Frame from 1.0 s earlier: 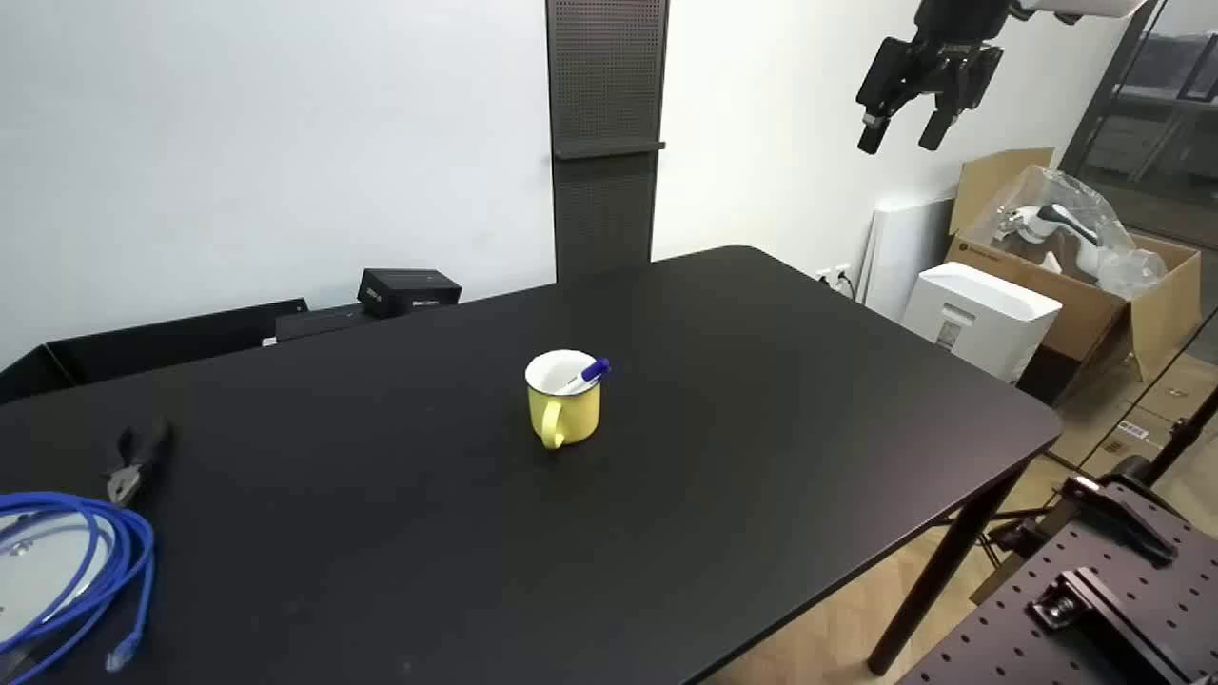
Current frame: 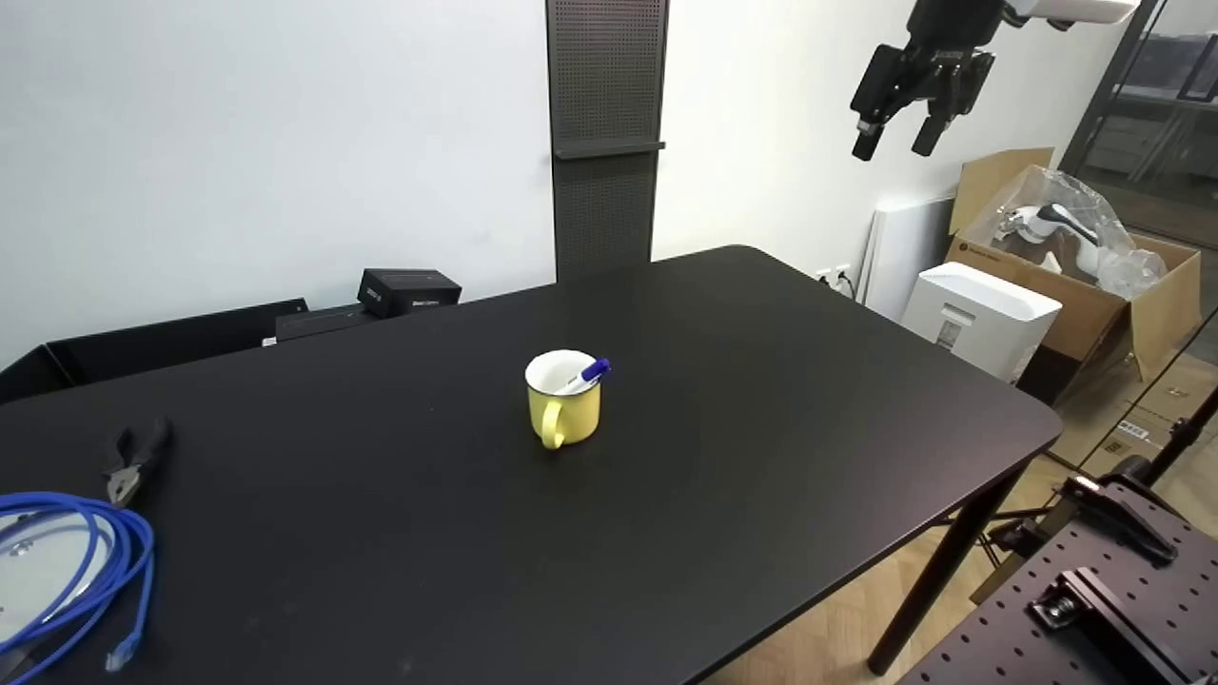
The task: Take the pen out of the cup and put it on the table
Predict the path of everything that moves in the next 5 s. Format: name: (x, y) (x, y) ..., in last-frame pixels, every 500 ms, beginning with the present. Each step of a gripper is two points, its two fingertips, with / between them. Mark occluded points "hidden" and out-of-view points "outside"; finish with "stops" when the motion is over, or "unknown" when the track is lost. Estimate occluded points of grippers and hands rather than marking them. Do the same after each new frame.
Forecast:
gripper: (918, 152)/(863, 157) (813, 207)/(768, 225) (694, 254)/(653, 285) (659, 306)/(622, 346) (655, 337)/(620, 380) (651, 346)/(618, 390) (650, 351)/(616, 395) (621, 354)/(586, 399) (607, 344)/(571, 386) (610, 346)/(575, 386) (603, 357)/(580, 384)

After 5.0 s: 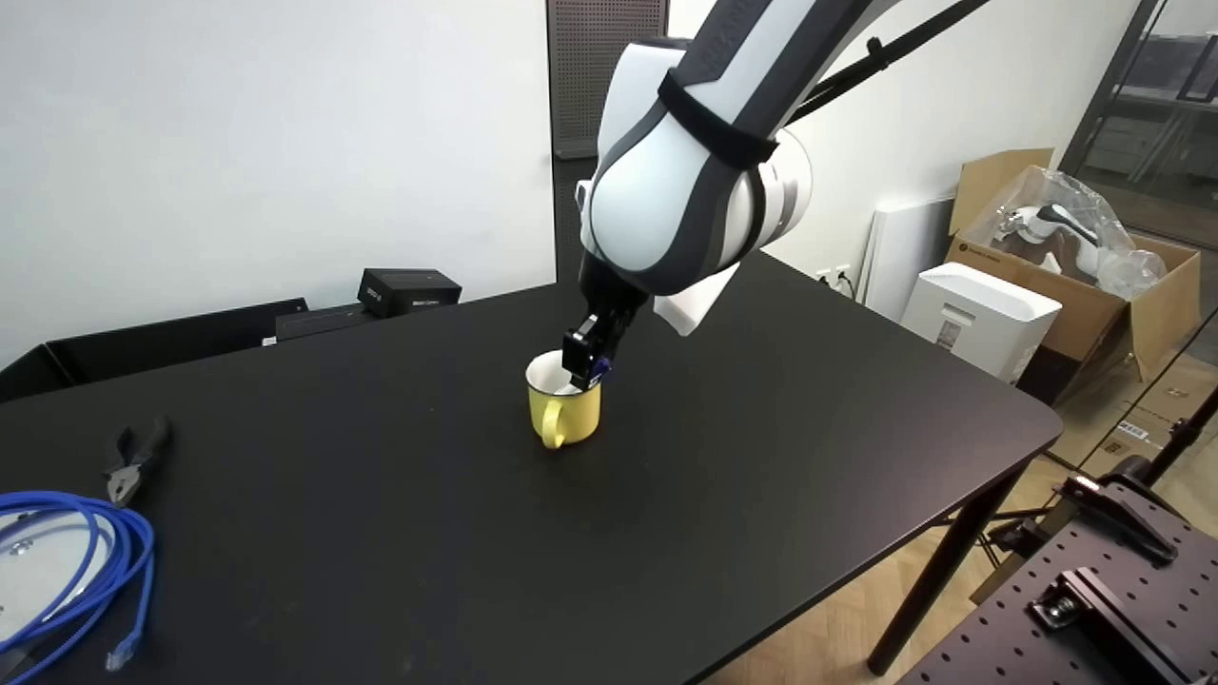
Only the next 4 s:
white marker pen with blue cap: (573, 384) (573, 384) (571, 377) (531, 342) (500, 313) (508, 357) (518, 421) (556, 469) (562, 460)
yellow mug: (563, 398) (565, 396) (565, 396) (547, 390) (533, 386) stops
gripper: (603, 357)/(580, 384) (596, 367)/(589, 375) (595, 358)/(587, 365) (558, 328)/(549, 335) (526, 293)/(517, 300) (533, 335)/(525, 343) (544, 399)/(538, 408) (561, 410)/(549, 431) (593, 374)/(564, 414)

